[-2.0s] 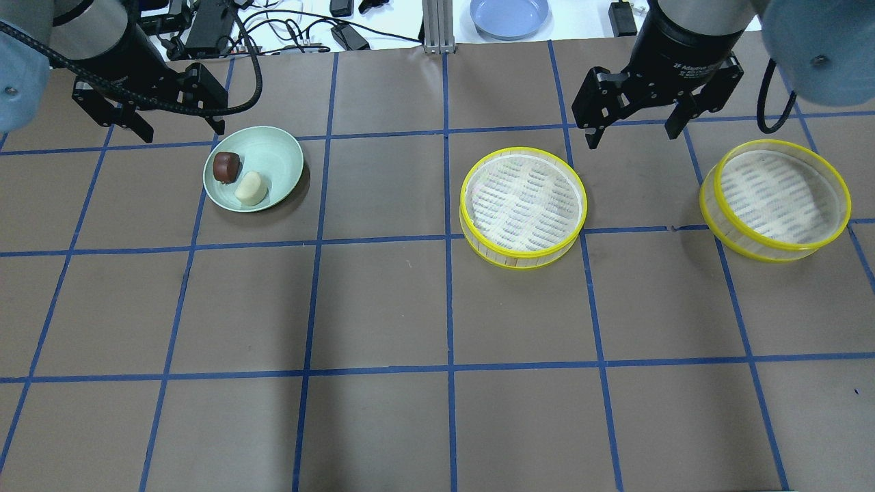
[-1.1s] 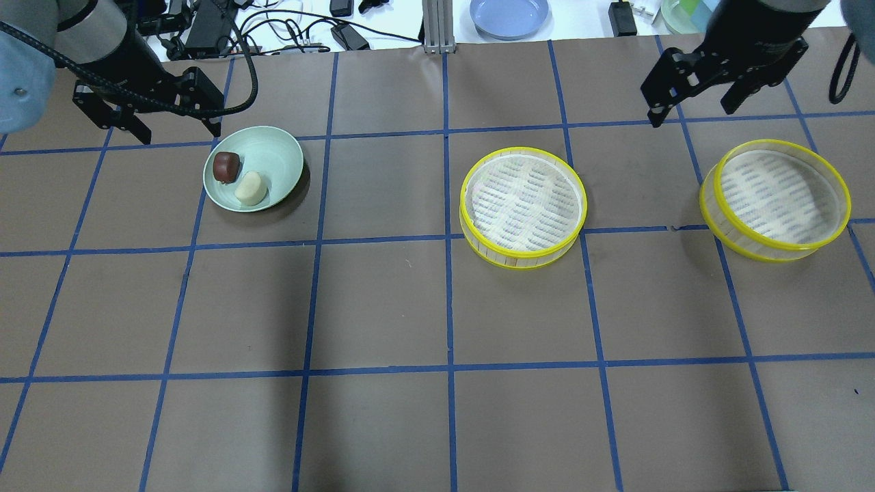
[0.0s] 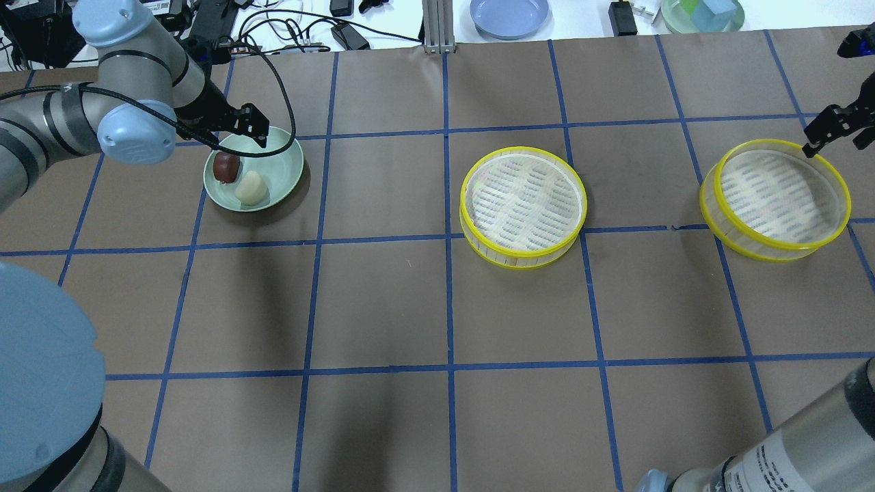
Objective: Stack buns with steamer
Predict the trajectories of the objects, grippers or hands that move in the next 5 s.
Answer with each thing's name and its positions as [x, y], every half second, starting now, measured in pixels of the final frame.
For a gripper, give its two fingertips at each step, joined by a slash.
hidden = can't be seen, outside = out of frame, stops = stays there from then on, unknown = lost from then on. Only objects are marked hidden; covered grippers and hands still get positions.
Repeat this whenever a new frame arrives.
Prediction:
white bun: [252, 189] [252, 189] [251, 193] [266, 173] [322, 151] [420, 163] [488, 174] [507, 181] [521, 175] [543, 179] hidden
yellow-rimmed steamer tray: [775, 200] [775, 200] [775, 200] [775, 200] [776, 197] [779, 185] [770, 169] [741, 152] [712, 146] [663, 145] [594, 158]
robot's left gripper: [221, 147]/[266, 145] [244, 176]/[281, 177] [251, 194]/[272, 195] [261, 174]/[269, 174] [328, 131]/[333, 129] [435, 139]/[439, 137] [493, 175]/[497, 172] [488, 192]/[515, 177] [476, 192]/[520, 169] [462, 184]/[507, 163] [343, 148]/[392, 143]
robot's right gripper: [809, 153]/[857, 146] [823, 177]/[862, 172] [820, 187]/[852, 183] [826, 191]/[839, 190] [834, 189]/[838, 188] [845, 176]/[849, 175] [835, 158]/[840, 157] [807, 144]/[811, 143] [779, 141]/[784, 141] [732, 144]/[737, 144] [665, 160]/[670, 160]

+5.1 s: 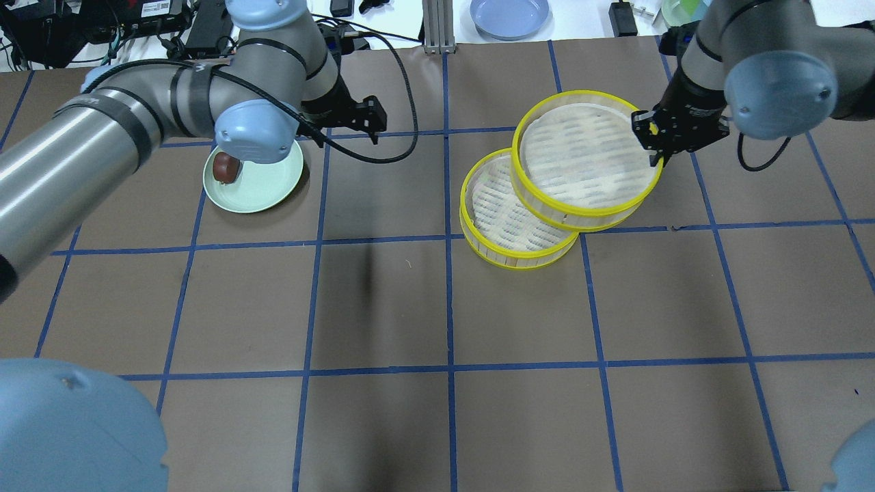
brown bun: [226, 167] [226, 167] [226, 167] [226, 167] [226, 167] [233, 169] [227, 159] [222, 139] [238, 125] [269, 120] [340, 117]
yellow-rimmed steamer tray: [587, 160] [537, 176] [528, 184] stops
robot's left gripper: [329, 145]/[378, 141] [232, 139]/[278, 144] [195, 149]/[239, 155] [199, 165]/[240, 169] [213, 163]/[249, 165] [234, 168]/[249, 169] [232, 158]/[239, 158] [224, 137]/[231, 136] [242, 119]/[247, 118] [268, 115]/[273, 114] [337, 114]/[341, 112]
robot's right gripper: [655, 162]/[659, 162] [598, 183]/[603, 184] [590, 190]/[595, 190] [591, 189]/[595, 189] [590, 198]/[594, 198] [589, 193]/[593, 193] [590, 187]/[594, 188] [589, 188]/[595, 189] [579, 175]/[618, 179] [602, 153]/[664, 156] [632, 140]/[712, 135]

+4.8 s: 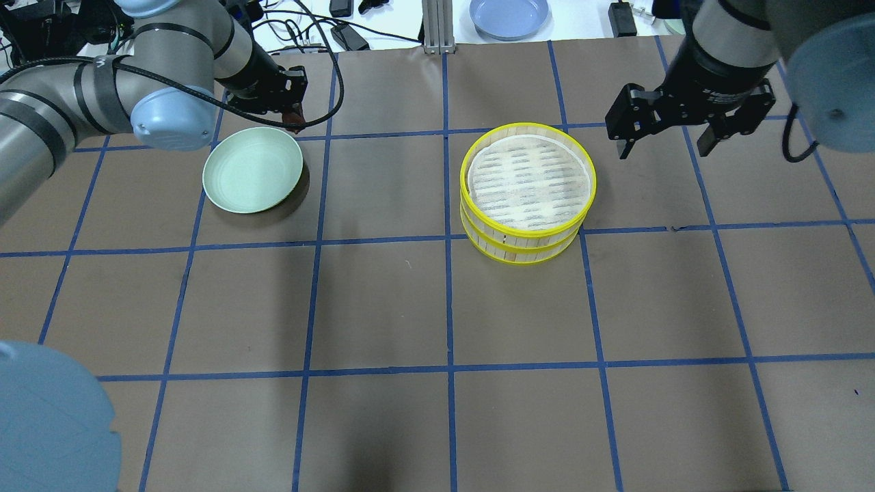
brown bun: [294, 119] [395, 122] [483, 159] [494, 179] [501, 199] [501, 207] stops
robot's left gripper: [298, 115]/[303, 113] [395, 116]/[400, 113] [483, 156]/[487, 152] [503, 184]/[519, 171] [495, 193]/[537, 159] [474, 177]/[520, 147] [352, 146]/[405, 135] [251, 136]/[310, 124] [181, 132]/[248, 124] [160, 150]/[230, 147] [153, 158]/[224, 156]
robot's right gripper: [623, 151]/[696, 149] [627, 121]/[708, 112] [633, 115]/[712, 100] [632, 118]/[711, 101] [621, 120]/[698, 106] [619, 120]/[695, 106] [618, 118]/[695, 106] [618, 111]/[698, 107] [619, 111]/[699, 108] [609, 110]/[688, 110] [622, 113]/[702, 109]

